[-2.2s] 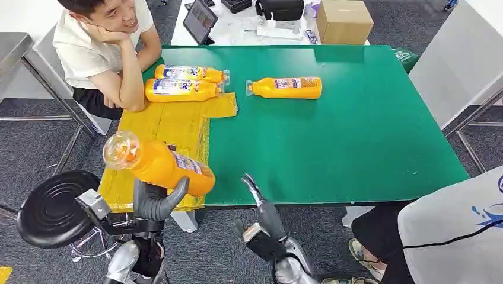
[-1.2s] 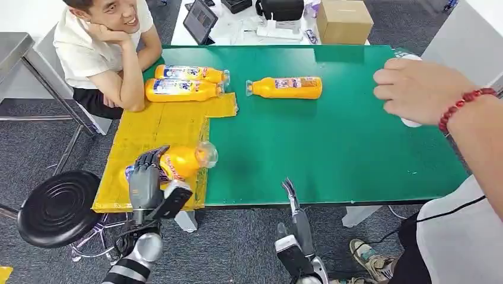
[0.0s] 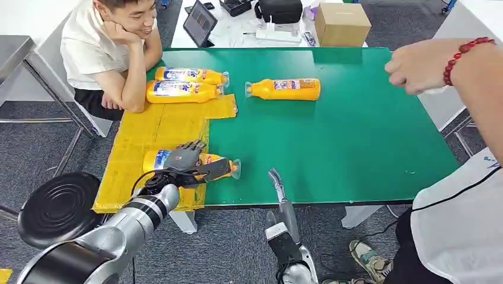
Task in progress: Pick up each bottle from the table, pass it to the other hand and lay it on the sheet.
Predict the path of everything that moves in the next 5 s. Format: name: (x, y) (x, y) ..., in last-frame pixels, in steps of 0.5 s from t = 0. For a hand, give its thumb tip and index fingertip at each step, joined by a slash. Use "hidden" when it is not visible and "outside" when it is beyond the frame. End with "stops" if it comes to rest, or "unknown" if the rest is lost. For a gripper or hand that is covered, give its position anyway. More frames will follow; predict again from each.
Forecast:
orange juice bottle: (189, 165) (193, 167) (196, 169) (196, 169) (196, 169) (179, 155) (174, 114) (174, 106) stops
orange juice bottle: (286, 88) (286, 88) (286, 88) (290, 115) (296, 157) stops
black and white handheld controller: hidden hidden hidden hidden hidden (456, 7) (424, 9) (411, 20) (402, 33) (393, 46) (400, 45)
left robot hand: (209, 173)/(204, 143) (221, 178)/(217, 141) (231, 182)/(223, 138) (222, 183)/(201, 136) (203, 190)/(172, 145) (201, 196)/(162, 154) (213, 197)/(178, 155) (222, 195)/(189, 154) (230, 194)/(199, 153) (239, 192)/(209, 152) (241, 191)/(212, 152)
right robot hand: (270, 212)/(271, 170) (273, 212)/(277, 172) (277, 213)/(285, 172) (291, 210)/(311, 166) (295, 205)/(328, 160) (292, 194)/(320, 154) (315, 182)/(331, 143) (316, 180)/(329, 141) (313, 179)/(324, 141) (310, 178)/(319, 140) (311, 176)/(319, 143)
seated person's left hand (as seen in image): (116, 26)/(104, 20) (148, 27)/(147, 23) (193, 44)/(201, 41) (247, 115)/(261, 115) (234, 162)/(247, 164) (199, 156)/(215, 152) (194, 109)/(210, 114) (170, 78)/(178, 81) (139, 51)/(138, 48) (108, 24)/(98, 15) (105, 21)/(92, 12)
standing person's left hand with red bracelet: (406, 49)/(391, 56) (459, 38)/(444, 46) (501, 30)/(487, 37) outside outside outside outside outside outside outside outside
standing person's right hand: outside outside outside outside outside (465, 9)/(444, 5) (428, 16)/(407, 4) (413, 28)/(393, 15) (402, 41)/(384, 29) (391, 55)/(375, 43) (399, 51)/(382, 45)

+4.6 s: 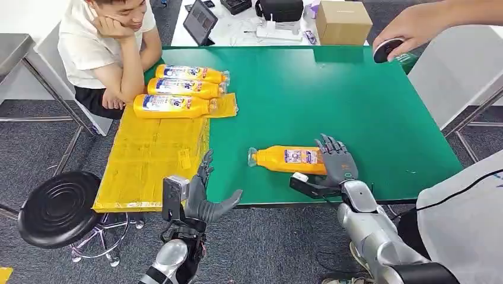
orange juice bottle: (298, 159) (298, 160) (294, 160) (269, 156) (243, 152) (221, 155) (201, 164) (198, 163) (199, 160) (200, 158) (195, 157)
black and white handheld controller: (391, 49) (402, 44) (411, 41) hidden hidden hidden hidden hidden hidden hidden hidden
left robot hand: (240, 191)/(211, 151) (241, 191)/(212, 152) (240, 192)/(212, 153) (234, 195)/(211, 153) (229, 197)/(210, 153) (225, 194)/(207, 151) (221, 187)/(201, 149) (218, 183)/(198, 149) (214, 180)/(194, 149) (211, 177)/(191, 149) (206, 175)/(183, 145)
right robot hand: (309, 178)/(317, 140) (311, 175)/(320, 144) (309, 174)/(317, 149) (283, 179)/(293, 150) (258, 184)/(270, 151) (238, 191)/(249, 155) (222, 200)/(231, 161) (218, 200)/(226, 161) (218, 199)/(225, 158) (218, 197)/(224, 156) (242, 192)/(248, 153)
seated person's left hand (as seen in image): (102, 19)/(90, 9) (105, 21)/(93, 13) (107, 23)/(95, 17) (105, 22)/(93, 17) (103, 22)/(91, 17) (103, 22)/(91, 17) (105, 22)/(92, 17) (104, 22)/(91, 17) stops
standing person's left hand with red bracelet: outside outside outside outside (500, 38)/(488, 57) (500, 48)/(488, 66) (501, 64)/(489, 80) (501, 64)/(489, 79) (501, 60)/(489, 75) (501, 56)/(490, 71) (501, 74)/(490, 86)
standing person's right hand: (389, 57)/(373, 46) (401, 50)/(384, 44) (411, 44)/(393, 42) outside outside outside outside outside outside outside outside

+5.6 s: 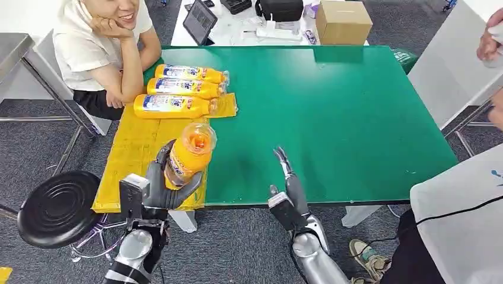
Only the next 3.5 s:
white handheld controller: hidden (406, 97) (400, 93) (424, 73) hidden hidden hidden hidden
left robot hand: (200, 174)/(174, 141) (196, 160)/(190, 131) (197, 162)/(199, 137) (203, 166)/(199, 140) (212, 168)/(195, 135) (213, 169)/(184, 137) (208, 176)/(175, 143) (206, 187)/(171, 150)
right robot hand: (272, 187)/(276, 150) (253, 187)/(274, 144) (242, 189)/(270, 144) (238, 191)/(269, 146) (240, 201)/(272, 156) (263, 198)/(305, 156) (292, 191)/(344, 155) (315, 188)/(374, 161)
seated person's left hand (as seen in image): (102, 22)/(90, 16) (103, 21)/(91, 16) (105, 21)/(93, 15) (107, 20)/(94, 14) (108, 20)/(96, 14) (112, 19)/(100, 13) (136, 22)/(132, 18) (173, 28)/(181, 27)
standing person's left hand with red bracelet: (501, 94)/(491, 103) (424, 76)/(407, 84) (384, 68)/(365, 77) (418, 49)/(390, 65) outside outside outside outside
standing person's right hand: (488, 25)/(479, 54) (497, 33)/(490, 53) (500, 37)/(493, 54) outside outside outside outside outside

